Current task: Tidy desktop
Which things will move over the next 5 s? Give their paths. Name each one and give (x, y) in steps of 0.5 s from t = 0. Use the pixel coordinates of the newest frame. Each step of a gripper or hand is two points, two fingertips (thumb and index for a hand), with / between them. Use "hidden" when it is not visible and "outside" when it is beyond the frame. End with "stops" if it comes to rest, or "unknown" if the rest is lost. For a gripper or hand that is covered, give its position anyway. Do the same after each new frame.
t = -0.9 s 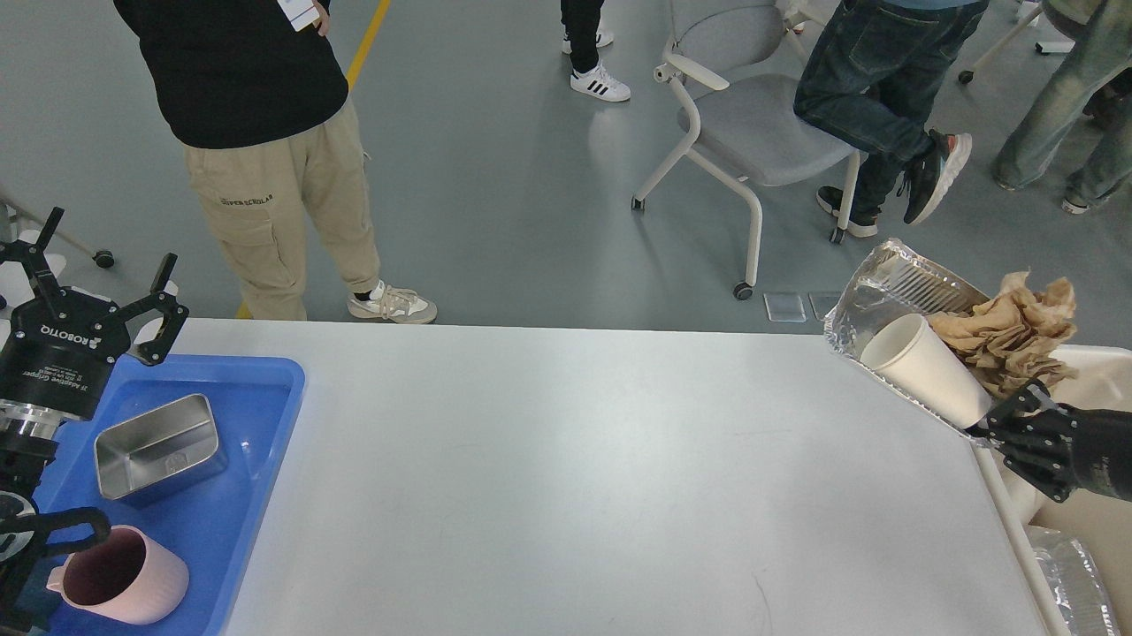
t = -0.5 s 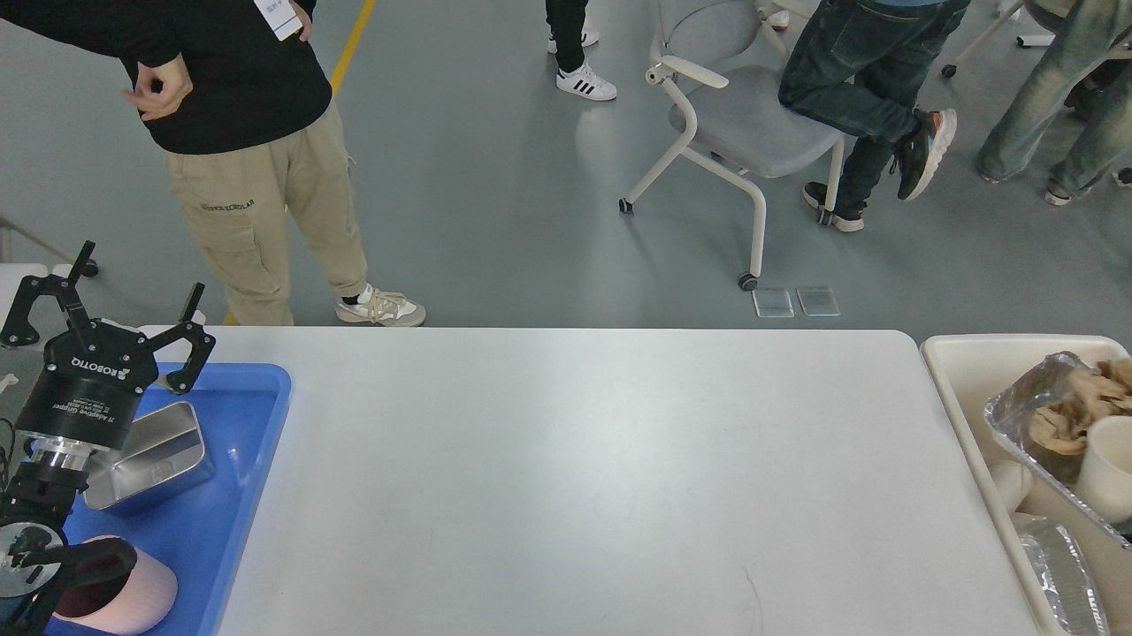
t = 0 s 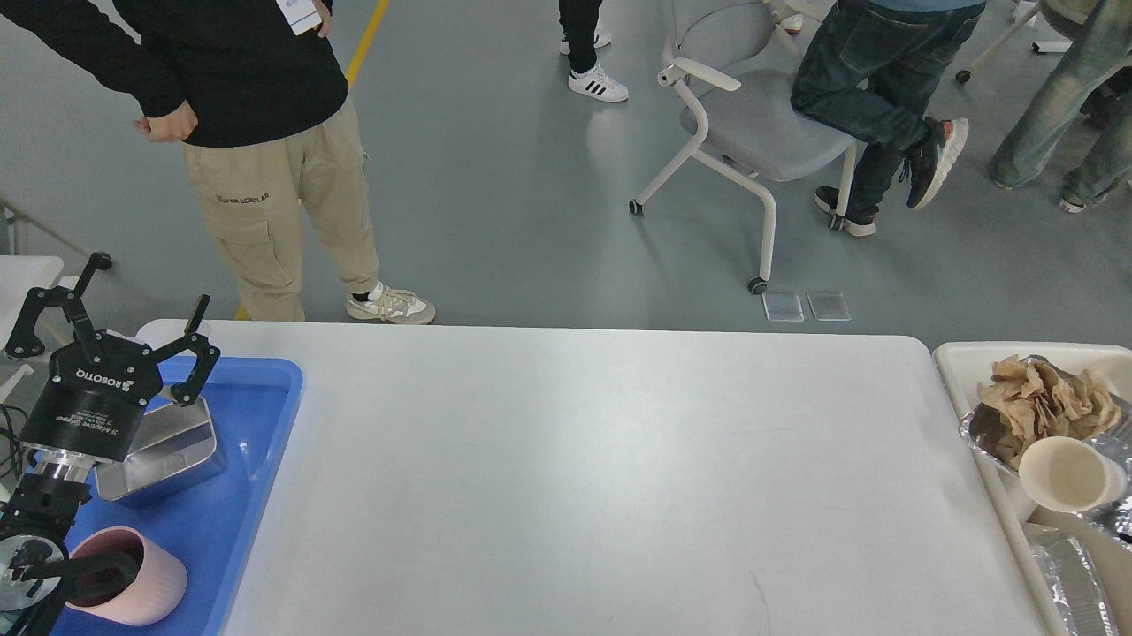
aluminium foil tray: (1061, 452) (1087, 438) (1079, 442) (1100, 424) (1062, 549) (1061, 554) (1071, 586) (1071, 589) hidden hidden hidden
white paper cup: (1070, 475) (1098, 473) (1092, 473) (1109, 461) hidden hidden (1061, 597) (1058, 594) hidden hidden hidden
crumpled brown paper: (1045, 406) (1077, 403) (1070, 403) (1091, 390) (1030, 476) (1022, 474) (1021, 473) (1018, 472) hidden hidden hidden
human hand on the left: (141, 127)/(134, 124) (140, 127)/(133, 129) (128, 129)/(122, 131) (126, 131)/(120, 132) (126, 131)/(120, 132) (134, 131)/(129, 134) (138, 129)/(132, 133) (131, 129)/(126, 132) (127, 131)/(121, 135) stops
human hand on the right: (318, 7)/(322, 34) (313, 2)/(311, 16) (304, 4)/(303, 24) (299, 4)/(299, 23) (299, 2)/(299, 21) (303, 2)/(306, 23) (306, 3)/(309, 23) (297, 2)/(298, 22) (293, 2)/(293, 22) stops
robot's left gripper: (111, 252)/(207, 291) (126, 268)/(221, 305) (124, 267)/(220, 304) (131, 269)/(226, 306) (126, 274)/(221, 311) (119, 266)/(216, 302) (107, 267)/(206, 303) (100, 265)/(198, 300) (103, 255)/(200, 290) (93, 251)/(190, 286) (104, 254)/(196, 287)
robot's right gripper: (1121, 534)/(1121, 534) outside outside outside outside outside (1094, 356)/(1073, 423) (1057, 311)/(1028, 375) (971, 207)/(923, 271) (822, 190)/(764, 250) (767, 224)/(711, 281)

